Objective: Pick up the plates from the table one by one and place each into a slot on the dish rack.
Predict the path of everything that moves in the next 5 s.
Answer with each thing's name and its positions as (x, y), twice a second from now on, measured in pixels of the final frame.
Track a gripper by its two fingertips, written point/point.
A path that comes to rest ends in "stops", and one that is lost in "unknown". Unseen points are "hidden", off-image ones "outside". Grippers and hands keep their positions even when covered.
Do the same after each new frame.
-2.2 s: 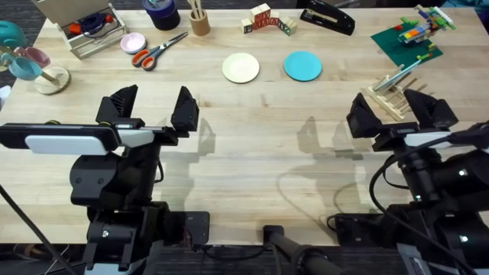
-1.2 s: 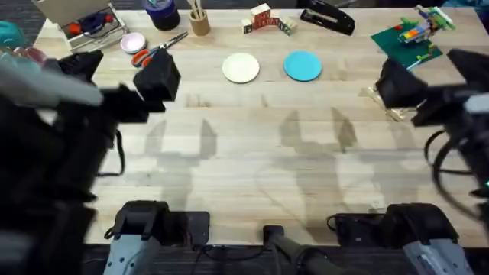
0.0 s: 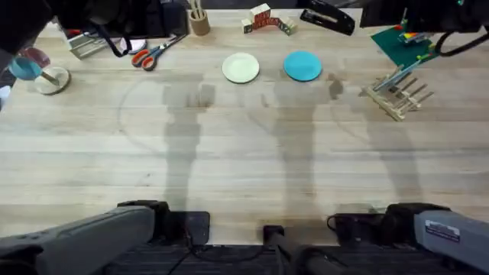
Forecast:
robot's left gripper: (147, 31)/(175, 29) (194, 15)/(194, 15) (216, 37)/(216, 37) (222, 54)/(222, 54) (231, 62)/(231, 62) stops
robot's right gripper: (369, 20)/(415, 19) (370, 18)/(416, 16) (369, 18)/(415, 16) (363, 24)/(407, 22) (363, 24)/(407, 22) (363, 24)/(407, 22) (363, 24)/(406, 22) (315, 20)/(349, 21) (266, 32)/(294, 39) (249, 43)/(274, 53) (238, 52)/(260, 62)

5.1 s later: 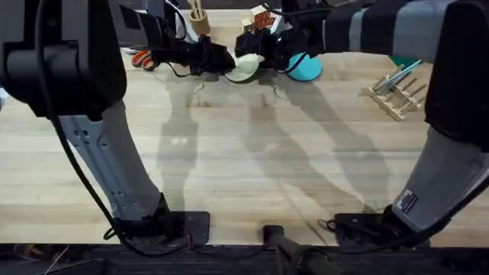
cream plate: (241, 65) (240, 64) (260, 62) (309, 58) (360, 54) (413, 54) (464, 59) (470, 58) (471, 53) (470, 59) (456, 59)
robot's left gripper: (233, 63)/(233, 63) (232, 63)/(232, 63) (230, 63)/(230, 63) (209, 42)/(209, 42) (190, 54)/(190, 54) (158, 54)/(207, 62) stops
robot's right gripper: (240, 55)/(258, 63) (250, 59)/(250, 59) (255, 55)/(255, 55) (308, 33)/(308, 33) (377, 41)/(377, 41) (438, 37)/(438, 37) outside outside outside outside (486, 45)/(486, 45)

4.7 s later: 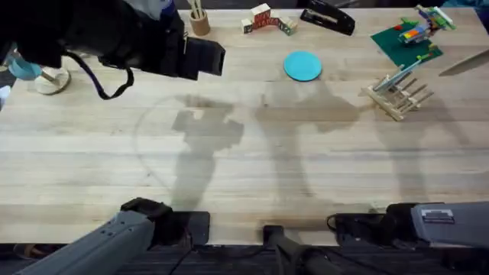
cream plate: (470, 62) (447, 57) (432, 60) (423, 65) (418, 67) (416, 66) (410, 70) (409, 71) (406, 75) (404, 79) (403, 81)
robot's right gripper: outside (478, 45)/(478, 45) (459, 50)/(459, 50) (447, 57)/(447, 57) (442, 57)/(442, 57) (438, 57)/(438, 57) (433, 61)/(433, 61) (432, 60)/(432, 60) (428, 63)/(428, 63) (425, 62)/(431, 65) (426, 65)/(432, 69)

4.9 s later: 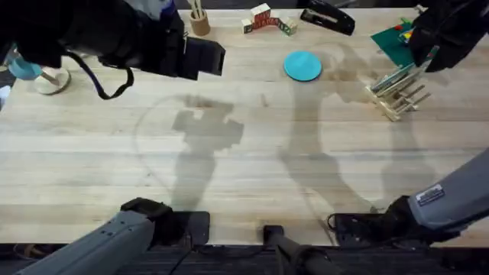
robot's left gripper: (158, 54)/(207, 62) (158, 54)/(207, 62) (158, 52)/(207, 60) (167, 40)/(216, 47) (234, 31)/(234, 31) (286, 20)/(286, 20) (299, 37)/(299, 37) (295, 55)/(295, 55) (294, 58)/(294, 58) (297, 60)/(297, 60) (296, 65)/(296, 65)
robot's right gripper: (425, 64)/(432, 68) (443, 51)/(472, 66) (430, 15)/(480, 43) (392, 22)/(433, 41) stops

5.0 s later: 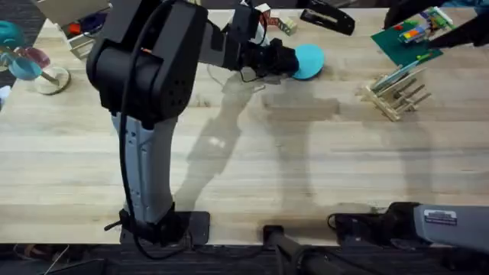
turquoise plate: (306, 62) (306, 61) (306, 61) (306, 61) (306, 61) (306, 61) (306, 61) (314, 54) (324, 45) (342, 36) (403, 51)
robot's left gripper: (296, 65)/(296, 65) (297, 65)/(297, 65) (296, 66)/(296, 66) (296, 66)/(296, 66) (296, 66)/(296, 66) (296, 66)/(296, 66) (296, 66)/(296, 66) (296, 66)/(296, 66) (284, 68)/(284, 68) (259, 49)/(259, 49) (224, 40)/(224, 40)
robot's right gripper: (391, 25)/(431, 43) (391, 25)/(431, 43) (378, 28)/(415, 42) (352, 30)/(382, 41) (322, 40)/(348, 46) (312, 51)/(335, 57) (310, 56)/(321, 60) (316, 57)/(316, 57) (320, 53)/(320, 54) (359, 29)/(359, 29) (431, 50)/(431, 50)

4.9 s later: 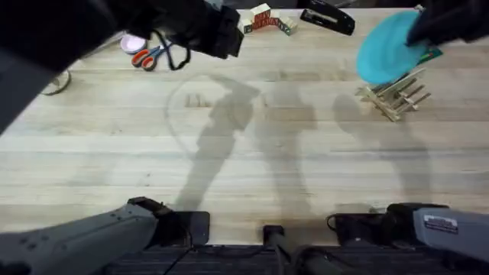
turquoise plate: (393, 47) (443, 63) (479, 65) (487, 69) (487, 70) (487, 70) (475, 67) (459, 64) (441, 75) (428, 81) (419, 83)
robot's left gripper: (229, 45)/(229, 45) (197, 21)/(236, 35) (193, 20)/(241, 37) stops
robot's right gripper: (415, 41)/(415, 41) (473, 61)/(473, 61) outside outside outside outside outside (487, 54)/(487, 54) (457, 78)/(457, 78) (451, 72)/(451, 72) (436, 79)/(436, 79)

